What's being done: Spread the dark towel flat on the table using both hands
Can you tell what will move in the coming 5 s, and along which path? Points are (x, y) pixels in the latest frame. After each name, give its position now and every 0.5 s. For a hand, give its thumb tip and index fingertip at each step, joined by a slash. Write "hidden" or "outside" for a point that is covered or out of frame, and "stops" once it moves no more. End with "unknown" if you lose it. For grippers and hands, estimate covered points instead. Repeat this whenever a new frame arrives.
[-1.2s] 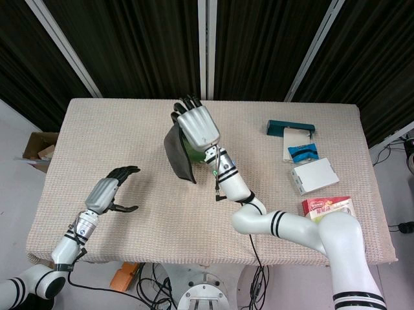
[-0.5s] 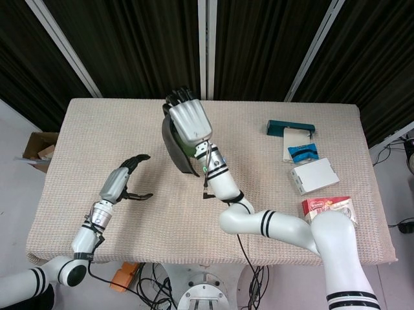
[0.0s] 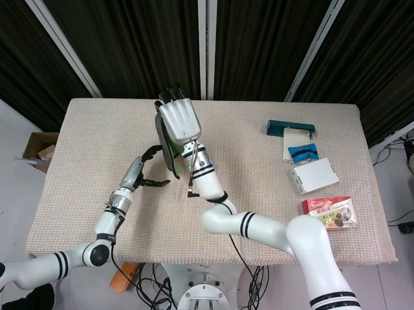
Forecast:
dark grey and green towel: (172, 141) (173, 143) (173, 143) (173, 145) (173, 145) (177, 142) (180, 138) (168, 126) (175, 159) (179, 176) (180, 187)
left robot hand: (170, 181)/(162, 147) (181, 175)/(169, 146) (180, 169)/(169, 145) (175, 165)/(167, 146) (176, 163)/(170, 157) (157, 157)/(153, 151) (134, 150)/(133, 141) (115, 132)/(112, 123) (129, 181)/(129, 170) (137, 205)/(142, 192) (141, 220)/(151, 204)
right robot hand: (157, 104)/(161, 98) (155, 104)/(160, 98) (154, 105)/(159, 99) (155, 108)/(160, 101) (156, 109)/(160, 102) (175, 111)/(176, 104) (199, 114)/(196, 107) (209, 119)/(203, 106) (215, 163)/(210, 154) (216, 188)/(211, 181) (215, 206)/(210, 200)

